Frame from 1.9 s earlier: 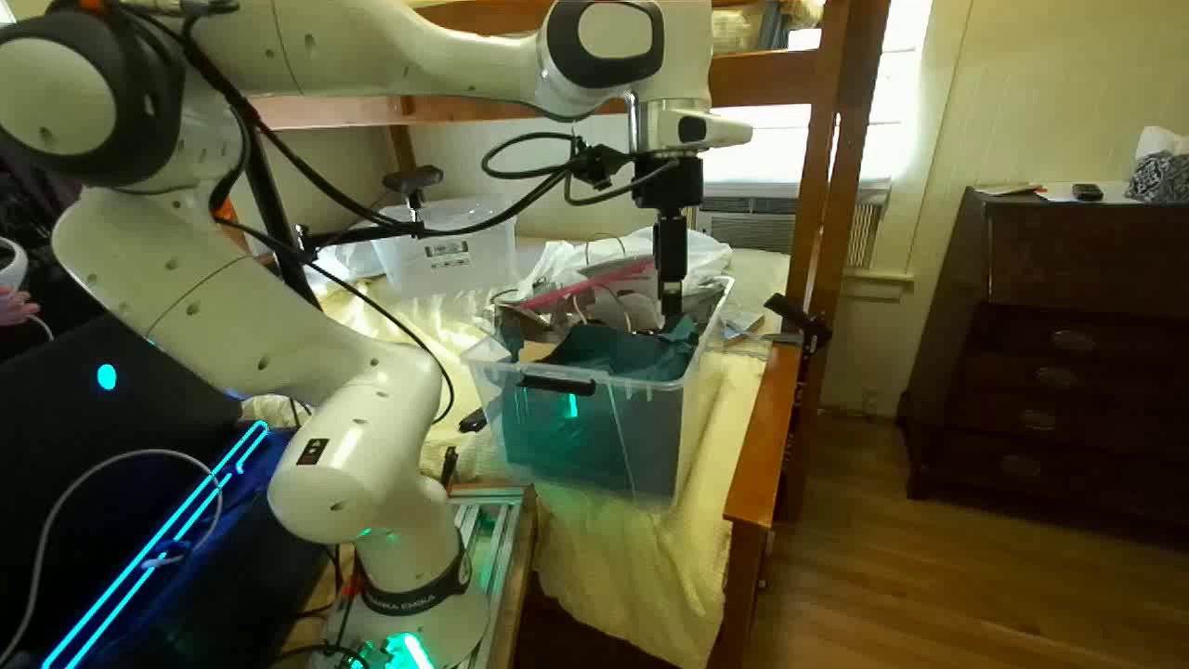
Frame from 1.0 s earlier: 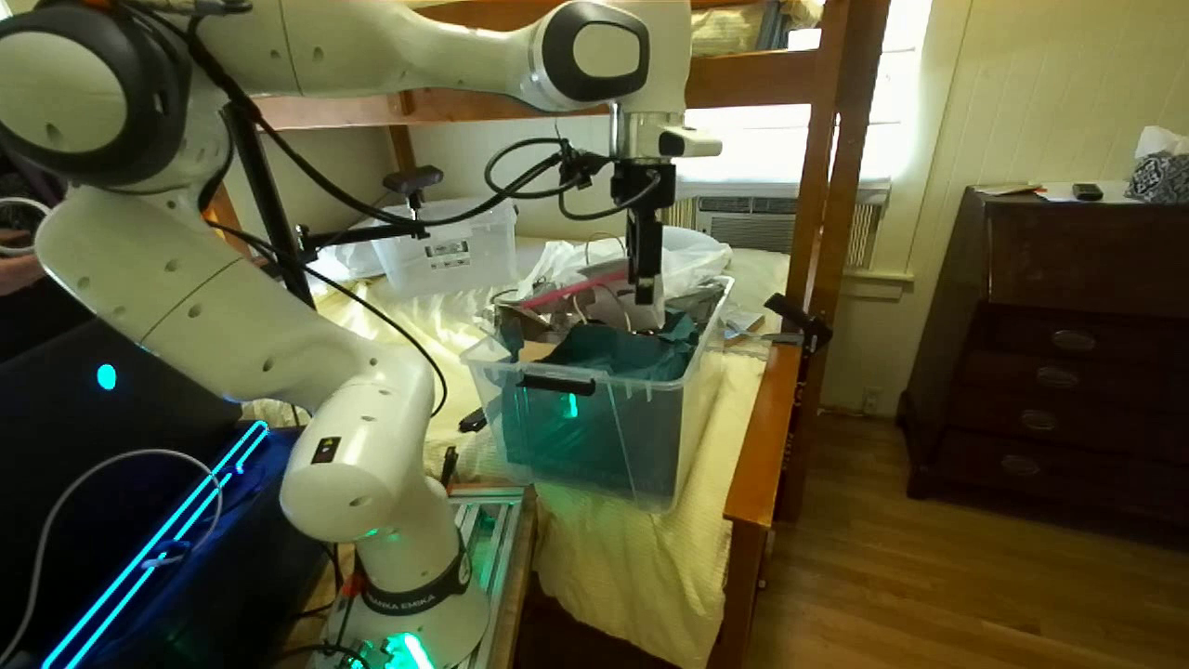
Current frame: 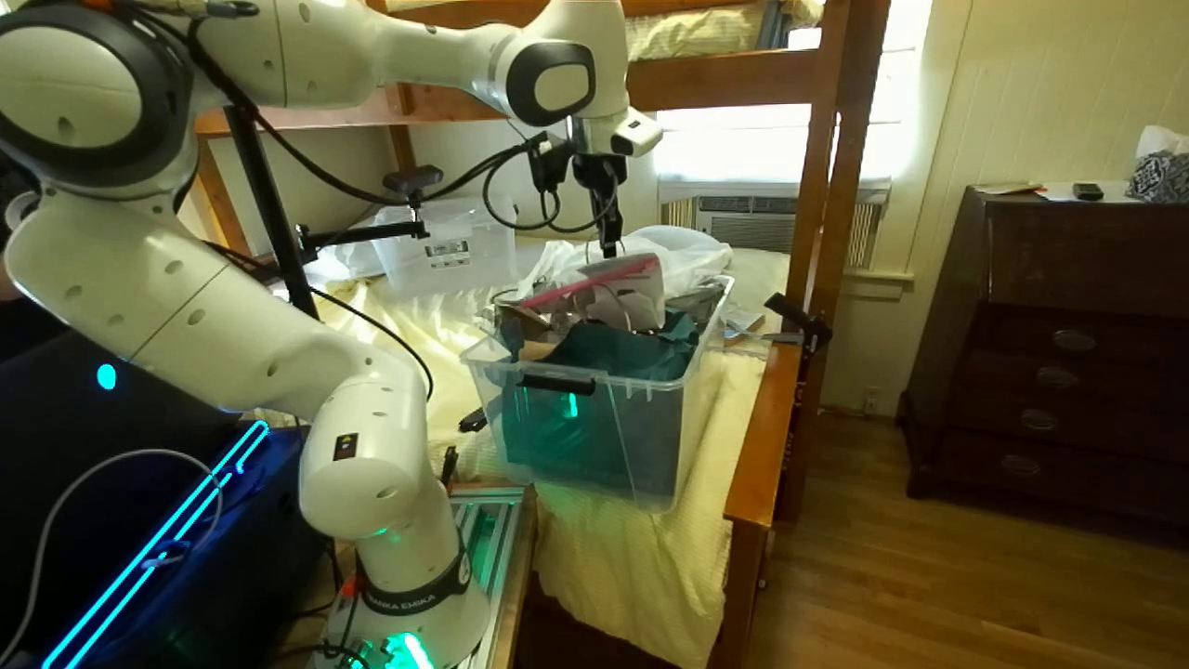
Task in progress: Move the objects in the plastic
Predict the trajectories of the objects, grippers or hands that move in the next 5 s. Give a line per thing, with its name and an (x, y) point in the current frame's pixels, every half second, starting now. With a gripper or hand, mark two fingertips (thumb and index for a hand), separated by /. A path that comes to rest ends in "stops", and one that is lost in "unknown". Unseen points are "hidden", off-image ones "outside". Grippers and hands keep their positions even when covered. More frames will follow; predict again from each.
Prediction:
zip bag with pink seal: (594, 305) (594, 316) (593, 325) (586, 326) (584, 327) (591, 321) stops
small grey packet: (609, 268) hidden hidden hidden hidden (628, 295) stops
operator's hand: outside (78, 279)/(104, 297) (100, 279)/(130, 297) (123, 281)/(149, 294) (104, 271)/(137, 282) (48, 209)/(79, 225) outside outside outside (139, 198)/(164, 219) (149, 203)/(182, 218)
gripper: (611, 258)/(608, 249) (625, 291)/(625, 291) (625, 315)/(625, 315) (616, 337)/(616, 336) (621, 346)/(621, 346) (620, 319)/(620, 319) (622, 265)/(621, 263) (617, 229)/(603, 221) (620, 228)/(600, 216) (642, 265)/(623, 252) (645, 287)/(635, 278)

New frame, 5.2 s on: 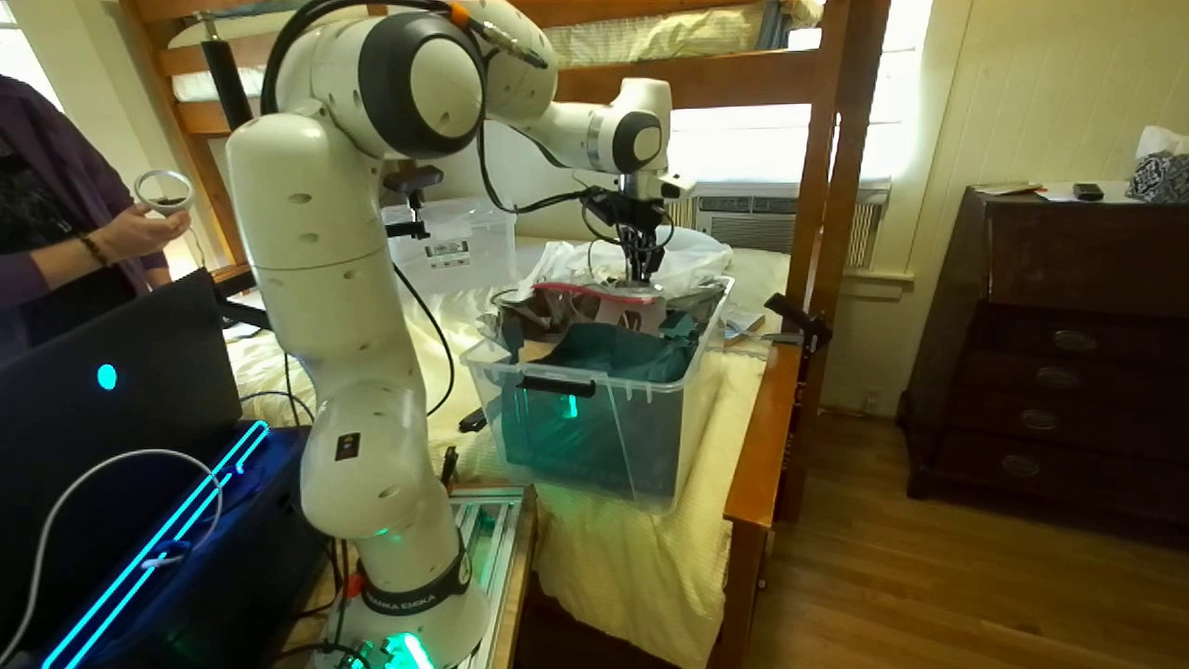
small grey packet: (630, 292) (630, 287) (620, 274) (614, 257) (618, 253) (626, 247) (633, 237) (643, 235) (663, 219) (661, 234) (651, 247)
operator's hand: (152, 204)/(190, 217) (138, 191)/(178, 206) (129, 176)/(172, 190) (134, 174)/(178, 183) (119, 183)/(156, 183) (109, 200)/(139, 195) (95, 233)/(128, 235) (73, 273)/(106, 288) (55, 293)/(86, 310) (53, 298)/(83, 316) (63, 302)/(97, 314)
gripper: (644, 288)/(638, 282) (642, 287)/(641, 287) (620, 261)/(619, 261) (623, 239)/(623, 239) (628, 228)/(628, 228) (640, 224)/(639, 223) (650, 198)/(650, 197) (658, 190)/(658, 190) (676, 186)/(676, 185) (677, 195)/(677, 194) (669, 217)/(669, 216)

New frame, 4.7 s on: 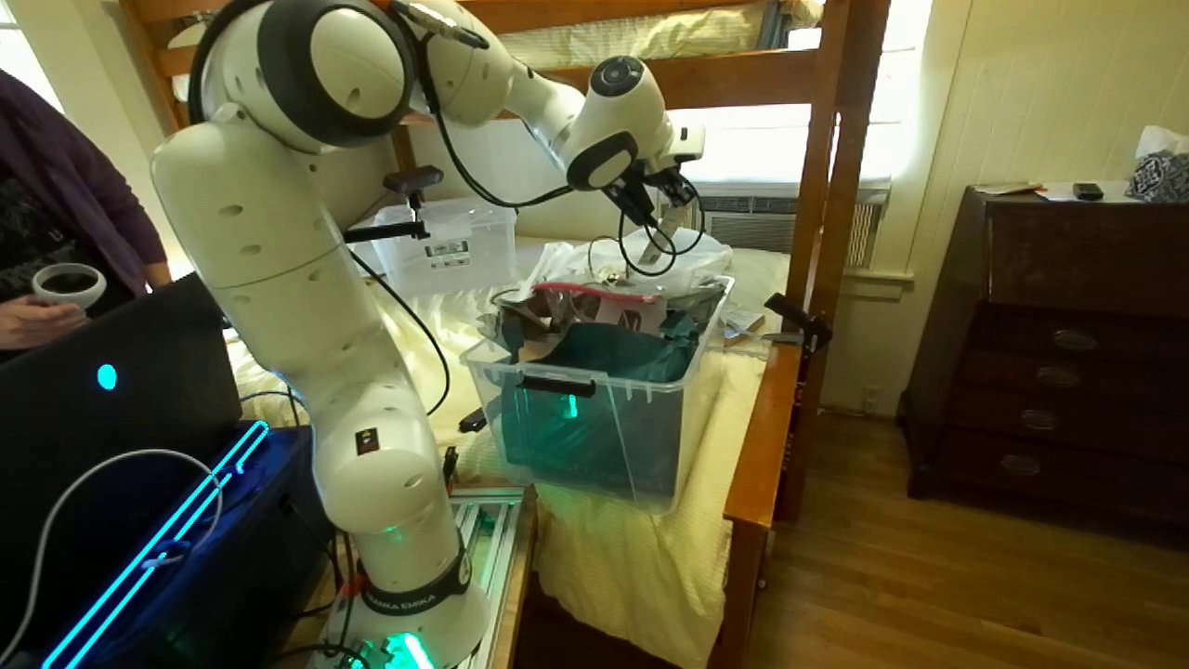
small grey packet: (660, 240) (647, 250) (636, 270) hidden hidden hidden hidden hidden hidden hidden hidden
operator's hand: (56, 301)/(85, 316) (66, 303)/(103, 312) (76, 319)/(107, 324) outside outside (108, 275)/(139, 284) (113, 269)/(148, 282) (111, 268)/(146, 281) (106, 268)/(140, 281) (100, 269)/(133, 282) (89, 292)/(118, 302)
gripper: (677, 202)/(677, 202) (662, 221)/(662, 221) (653, 241)/(653, 241) (651, 272)/(651, 271) (637, 283)/(637, 283) (642, 284)/(633, 275) (672, 244)/(647, 224) (716, 240)/(682, 225) (727, 261)/(703, 252) (703, 257)/(698, 255) (632, 238)/(632, 237)

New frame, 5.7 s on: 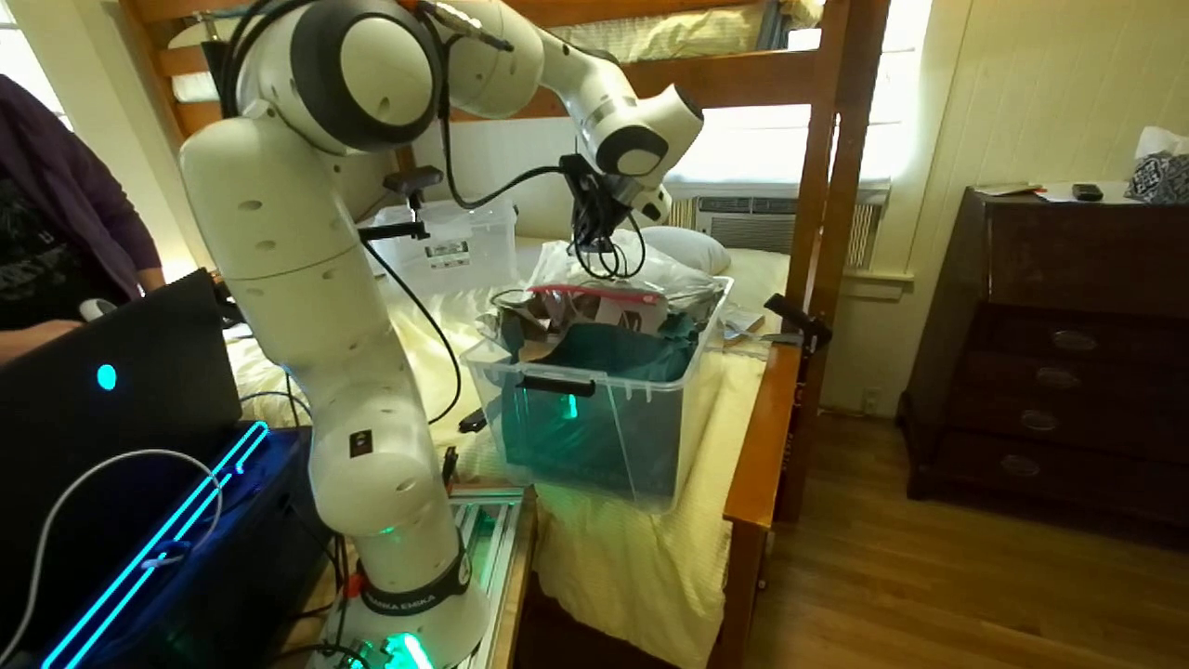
operator's hand: (74, 322)/(98, 329) (62, 288)/(87, 298) (49, 255)/(76, 266) (34, 232)/(63, 247) (22, 232)/(54, 249) outside (13, 235)/(36, 247) (24, 281)/(57, 291) (30, 285)/(64, 298) (40, 286)/(78, 299) (35, 277)/(71, 288)
gripper: (572, 256)/(571, 255) (573, 291)/(571, 286) (588, 273)/(573, 255) (622, 251)/(597, 239) (624, 241)/(599, 225) (585, 216)/(555, 195) (546, 204)/(512, 182) (542, 231)/(509, 208) (541, 255)/(507, 235) (548, 268)/(514, 251) (541, 277)/(524, 269)

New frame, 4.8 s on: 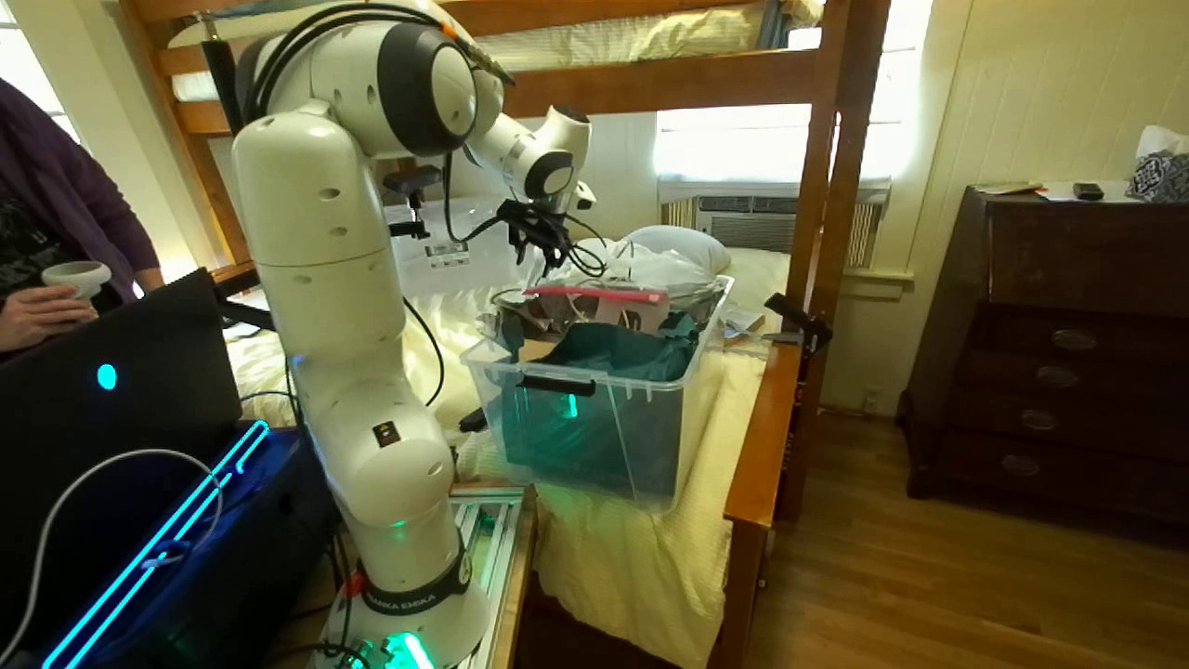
operator's hand: (45, 286)/(82, 295) (22, 266)/(56, 277) (25, 271)/(59, 282) (41, 305)/(76, 312) outside outside (9, 249)/(37, 282) (25, 240)/(51, 268) (112, 253)/(147, 271) (159, 251)/(194, 265) (201, 249)/(234, 260)
gripper: (545, 276)/(521, 263) (537, 268)/(531, 264) (546, 248)/(546, 248) (595, 242)/(595, 242) (610, 262)/(610, 262) (591, 305)/(591, 305) (579, 292)/(566, 284) (568, 226)/(537, 216) (585, 210)/(551, 208) (603, 238)/(587, 238) (611, 229)/(611, 229)

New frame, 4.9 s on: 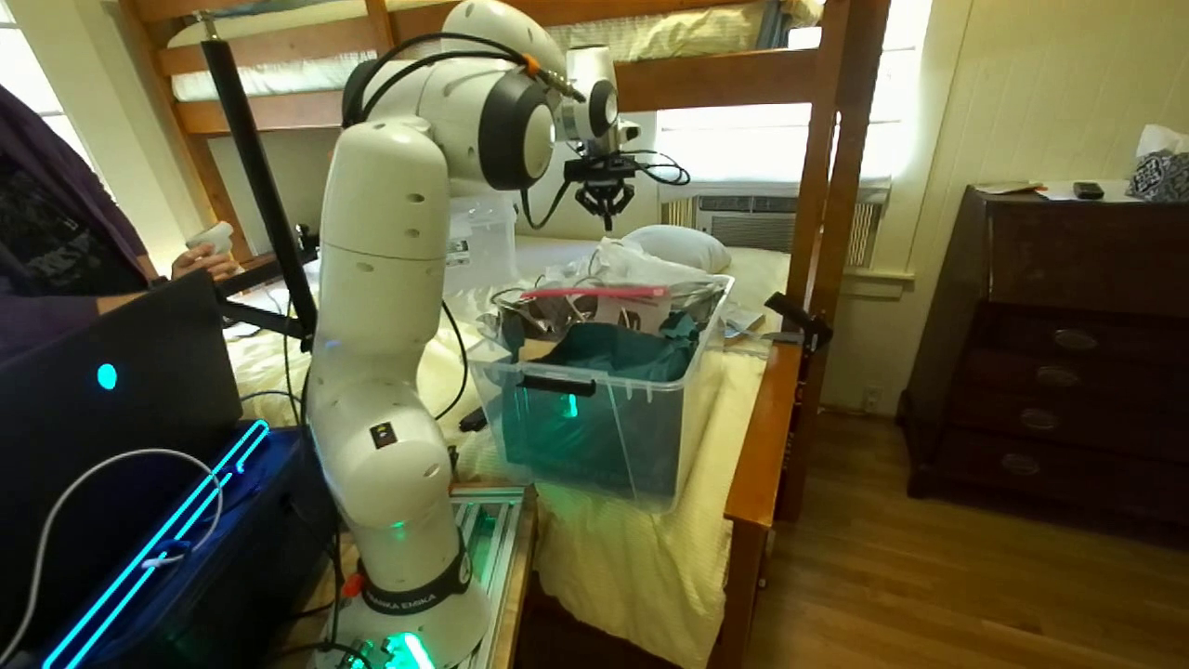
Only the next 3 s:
operator's hand: (201, 249)/(234, 260) outside outside outside outside (102, 275)/(136, 292) (85, 260)/(123, 281)
gripper: (610, 230)/(610, 230) (634, 243)/(634, 243) (637, 257)/(636, 257) (625, 279)/(625, 279) (616, 302)/(615, 302) (609, 308)/(609, 308) (607, 256)/(587, 253)

